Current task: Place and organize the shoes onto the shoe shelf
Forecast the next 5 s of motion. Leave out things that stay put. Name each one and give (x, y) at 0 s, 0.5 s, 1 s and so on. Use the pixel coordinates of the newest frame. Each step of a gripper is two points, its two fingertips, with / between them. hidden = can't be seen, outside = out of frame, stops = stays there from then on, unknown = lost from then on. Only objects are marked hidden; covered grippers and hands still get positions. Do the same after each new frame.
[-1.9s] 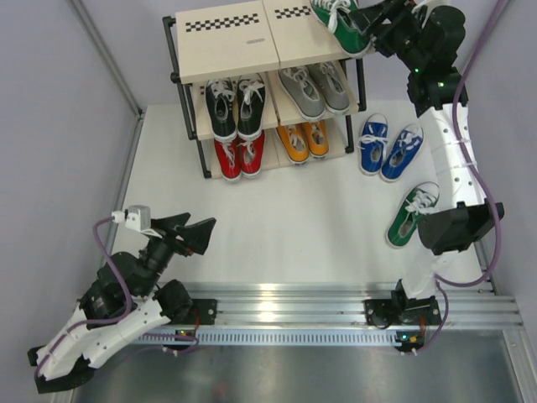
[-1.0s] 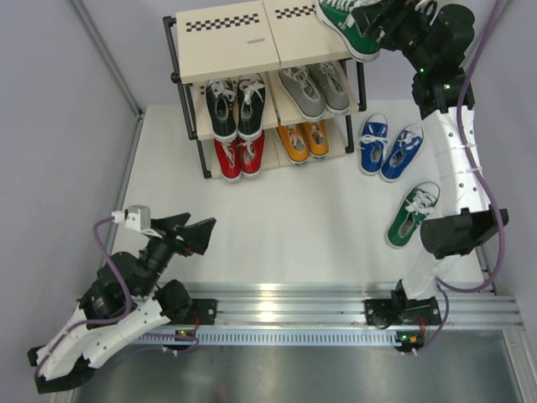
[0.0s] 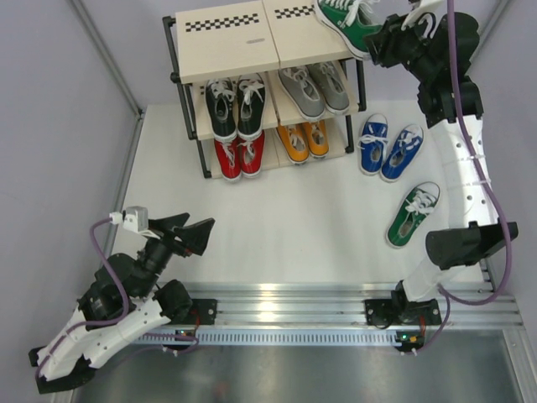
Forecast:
green sneaker: (347, 23) (334, 19) stops
green sneaker: (413, 214) (413, 214) (413, 214) (413, 214) (412, 214) (411, 213) (392, 212) (347, 219) (316, 227) (306, 235) (297, 234)
robot's left gripper: (188, 213)/(212, 218) (188, 213)/(211, 218) (188, 213)/(211, 218) (194, 214)/(218, 219) (203, 216)/(228, 223) (206, 217)/(231, 224) (229, 220)/(251, 226) (273, 225)/(292, 226) (283, 216)/(298, 216) (277, 223)/(281, 221) (268, 222)/(271, 220)
robot's right gripper: (362, 37)/(373, 33) (345, 34)/(350, 32) (338, 46)/(372, 31) (410, 145)/(448, 125) (417, 212)/(443, 213) (415, 220)/(421, 220) (407, 210)/(408, 210) (347, 220)/(347, 219) (322, 222)/(323, 222) (333, 236)/(330, 207) (347, 268)/(334, 247)

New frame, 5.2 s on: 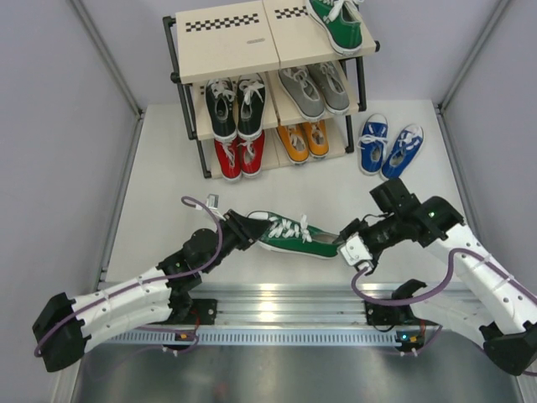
green sneaker: (294, 235) (293, 234) (295, 194) (298, 154) (300, 114) (284, 47) (295, 21) (298, 19) (299, 19) (300, 20) (303, 28)
robot's left gripper: (268, 224)/(271, 221) (268, 223)/(271, 221) (267, 224)/(271, 221) (231, 199)/(247, 197) (192, 210)/(215, 215) (189, 217)/(212, 224) stops
robot's right gripper: (345, 263)/(333, 244) (342, 256)/(331, 239) (335, 246)/(334, 245) (337, 209)/(336, 208) (329, 147)/(329, 145) (296, 80)/(296, 78) (299, 56)/(299, 55) (301, 45)/(301, 43) (304, 34)/(307, 25) (303, 41)/(310, 18) (312, 55)/(316, 41)

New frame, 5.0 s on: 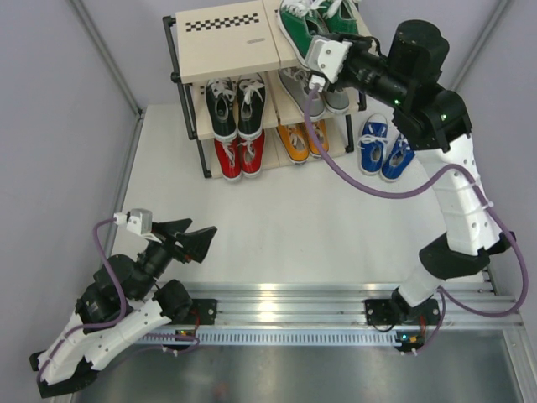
robot's left gripper: (191, 219)/(214, 226) (191, 219)/(214, 226) (191, 219)/(214, 226) (191, 219)/(214, 226) (191, 219)/(214, 226) (190, 219)/(213, 226) (197, 219)/(222, 224) (199, 219)/(225, 225) stops
robot's right gripper: (311, 52)/(318, 34) (303, 89)/(303, 88) (307, 75)/(307, 74) (310, 69)/(310, 68) (306, 79)/(307, 77) (352, 117)/(357, 106) (406, 161)/(422, 154) (408, 163)/(428, 167) (393, 152)/(411, 159) (396, 154)/(412, 161) (405, 149)/(420, 156)

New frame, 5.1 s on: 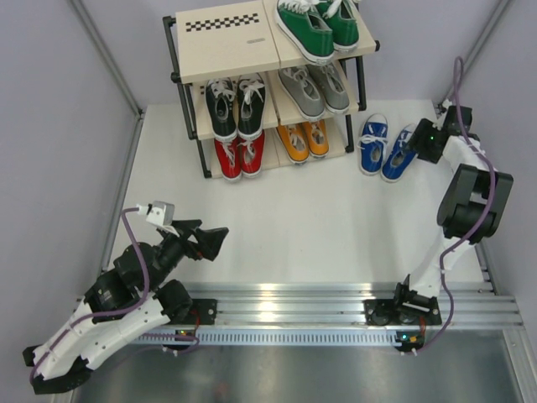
blue sneaker: (400, 153) (397, 157) (387, 164) (369, 173) (340, 182) (338, 178) (321, 187) (302, 215) (303, 230) (310, 238) (317, 239)
robot's left gripper: (201, 221)/(226, 228) (205, 222)/(230, 230) (255, 231)/(275, 236) (316, 225)/(337, 237) (331, 223)/(354, 239) (338, 215)/(354, 225) (317, 226)/(322, 230) (288, 251)/(292, 256) (291, 267)/(295, 272) (296, 271)/(299, 276) (302, 273)/(304, 280)
robot's right gripper: (402, 150)/(416, 157) (403, 163)/(406, 164) (411, 167)/(412, 167) (373, 186)/(374, 186) (346, 192)/(346, 192) (343, 195)/(344, 194) (339, 210)/(340, 207) (338, 223)/(342, 203) (324, 217)/(328, 197) (323, 217)/(329, 195) (325, 223)/(322, 204)

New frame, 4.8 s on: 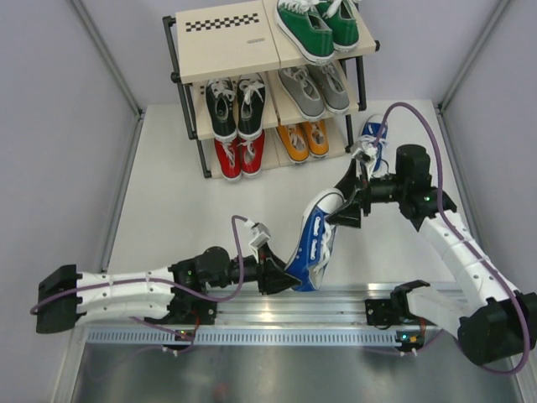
blue sneaker: (315, 240) (321, 238) (325, 215) (327, 213) (327, 214) (321, 229) (315, 244) (315, 204) (315, 156) (289, 85) (260, 28)
robot's left gripper: (299, 274)/(302, 281) (302, 268)/(305, 275) (277, 230)/(292, 245) (283, 225)/(302, 242) (297, 231)/(301, 234) (293, 232)/(293, 232) (276, 231)/(276, 231) (268, 194)/(268, 194) (258, 141)/(258, 141) (234, 67)/(234, 67) (221, 47)/(221, 47)
robot's right gripper: (324, 219)/(324, 198) (325, 219)/(324, 212) (336, 196)/(339, 191) (340, 194)/(343, 191) (340, 194)/(343, 191) (338, 196)/(344, 189) (353, 192)/(366, 174) (367, 195)/(382, 180) (363, 203)/(377, 188) stops

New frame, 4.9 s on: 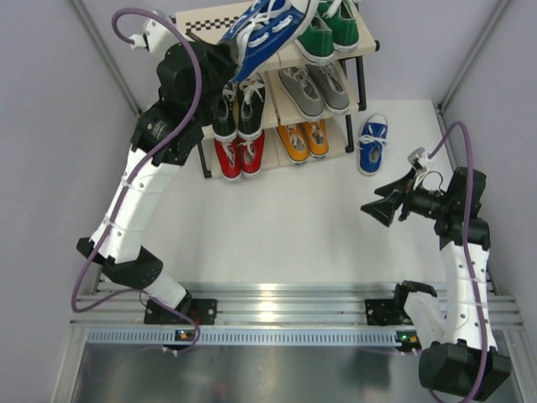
blue sneaker: (267, 30) (232, 31) (191, 37) (186, 39) (188, 52) (210, 117) (277, 186) (314, 216) (322, 216) (326, 214) (334, 201)
robot's left gripper: (224, 47)/(224, 47) (220, 42)/(220, 42) (222, 46)/(222, 46) (219, 38)/(219, 38) (218, 48)/(218, 48) (231, 136)/(231, 136) (294, 239)/(294, 239) (311, 242)/(311, 242) (316, 245)/(316, 245) (321, 244)/(321, 244) (302, 226)/(311, 231)
robot's right gripper: (362, 205)/(375, 190) (362, 206)/(375, 190) (362, 207)/(375, 191) (362, 207)/(375, 192) (362, 208)/(375, 191) (364, 206)/(376, 181) (336, 211)/(346, 195) (336, 197)/(353, 194) (328, 199)/(342, 200) (329, 197)/(331, 198) (346, 189)/(346, 190)

